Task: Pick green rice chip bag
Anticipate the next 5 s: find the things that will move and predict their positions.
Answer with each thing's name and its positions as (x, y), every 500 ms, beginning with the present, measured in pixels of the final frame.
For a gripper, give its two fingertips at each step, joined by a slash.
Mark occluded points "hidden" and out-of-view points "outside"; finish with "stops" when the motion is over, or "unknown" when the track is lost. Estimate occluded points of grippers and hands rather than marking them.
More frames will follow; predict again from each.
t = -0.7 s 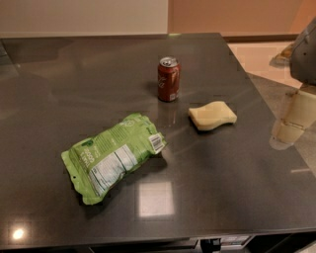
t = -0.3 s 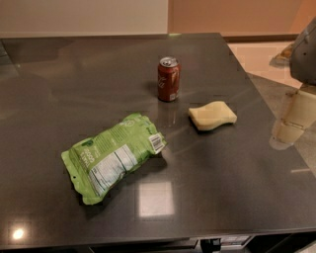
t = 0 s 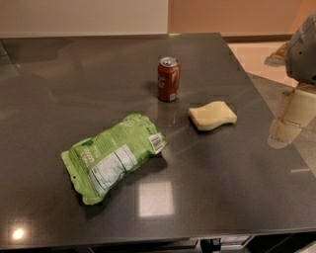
green rice chip bag: (113, 157) (113, 157) (113, 157) (113, 157) (113, 157) (113, 157) (113, 157) (113, 157) (113, 156) (114, 153) (119, 148)
robot gripper: (276, 144)/(269, 62) (248, 136)/(239, 58) (222, 134)/(211, 58) (199, 139)/(186, 65) (178, 151)/(161, 79) (161, 163)/(146, 92) (153, 169)/(140, 100) (147, 172)/(137, 106) (146, 164)/(139, 118) (146, 154)/(142, 128) (149, 144)/(146, 132)

